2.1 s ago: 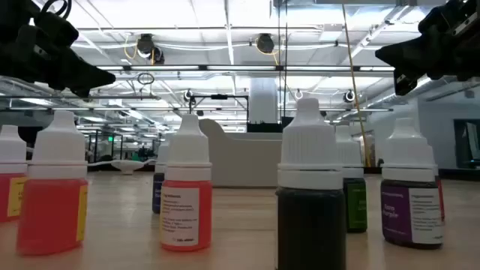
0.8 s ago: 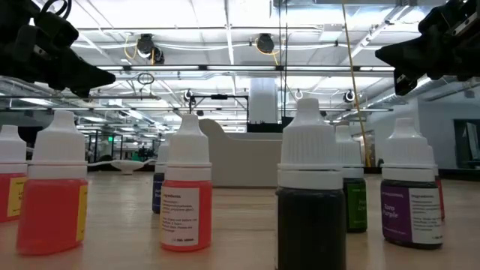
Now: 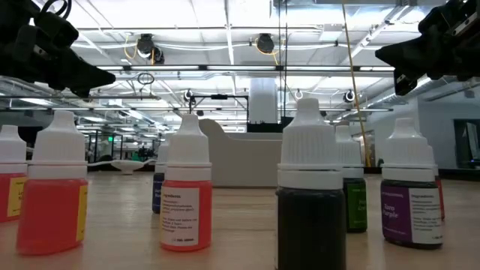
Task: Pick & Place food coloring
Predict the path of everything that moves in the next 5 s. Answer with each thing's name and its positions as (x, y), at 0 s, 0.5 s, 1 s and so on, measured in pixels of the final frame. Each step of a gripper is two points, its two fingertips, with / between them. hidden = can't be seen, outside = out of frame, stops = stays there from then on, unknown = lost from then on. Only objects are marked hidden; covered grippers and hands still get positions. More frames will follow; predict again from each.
robot's right gripper: (379, 62)/(379, 62) (379, 62)/(379, 62) (379, 62)/(379, 62) (379, 62)/(379, 62) (379, 62)/(379, 62) (379, 62)/(379, 62) (379, 62)/(379, 62) (379, 62)/(379, 62) (378, 51)/(378, 51) (390, 11)/(390, 11) outside

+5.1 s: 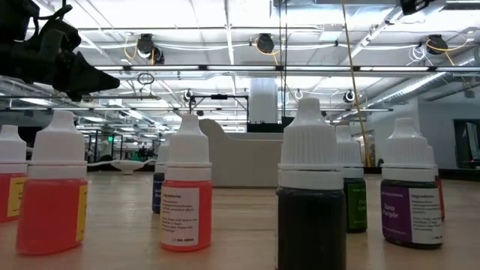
robot's right gripper: outside outside outside outside outside outside outside outside outside (448, 20)/(431, 29) outside

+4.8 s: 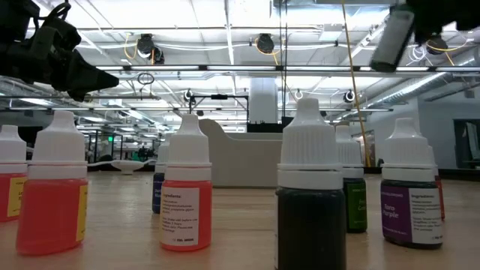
green-capped food coloring bottle: (394, 34) (300, 21) (237, 76) (228, 99) (220, 123) (213, 142) stops
robot's right gripper: outside outside (236, 55)/(238, 60) (232, 102)/(235, 104) (229, 119)/(232, 120) (217, 130)/(221, 131) (216, 117)/(222, 119) (244, 43)/(246, 52) (354, 21)/(348, 28) (389, 58)/(388, 58) (409, 52)/(409, 52)

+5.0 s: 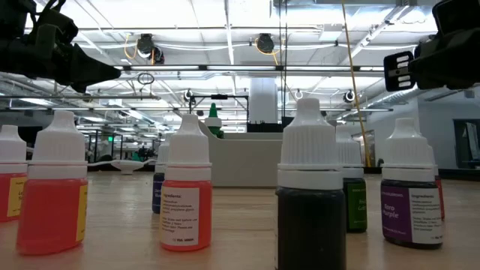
purple-capped food coloring bottle: hidden hidden hidden hidden hidden hidden hidden hidden (473, 83) (397, 52) (340, 33)
robot's right gripper: (409, 52)/(409, 52) outside outside outside outside outside outside outside outside/(466, 31) (397, 12)/(388, 20) outside/(334, 5)

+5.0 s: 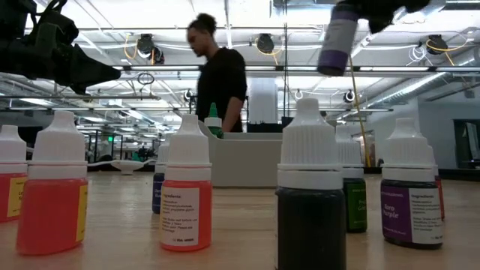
purple-capped food coloring bottle: (340, 33) (265, 46) (231, 87) (225, 102) (218, 117) (212, 131) (208, 139) stops
robot's right gripper: outside/(334, 5) (264, 14)/(265, 21) (233, 62)/(236, 68) (228, 78)/(232, 82) (220, 85)/(224, 88) (218, 104)/(221, 107) (208, 115)/(212, 118) (204, 126)/(210, 128) (202, 117)/(209, 120) (196, 93)/(204, 98) outside/(262, 1)

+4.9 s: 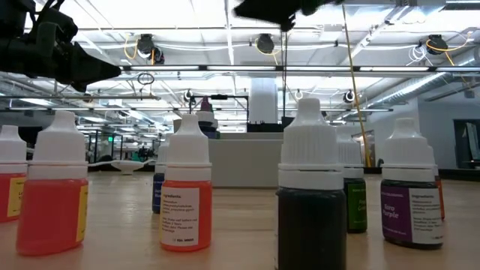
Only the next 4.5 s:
robot's left gripper: (122, 72)/(122, 71) (122, 72)/(122, 71) (122, 72)/(122, 71) (122, 72)/(122, 71) (122, 72)/(122, 71) (122, 72)/(122, 71) (122, 71)/(122, 70) (123, 54)/(122, 52) (127, 43)/(126, 42) (141, 61)/(140, 60)
robot's right gripper: outside/(243, 12) (315, 18)/(315, 19) (357, 35)/(357, 35) (363, 51)/(363, 51) (363, 47)/(363, 47) (363, 48)/(363, 48) (363, 49)/(363, 49) stops

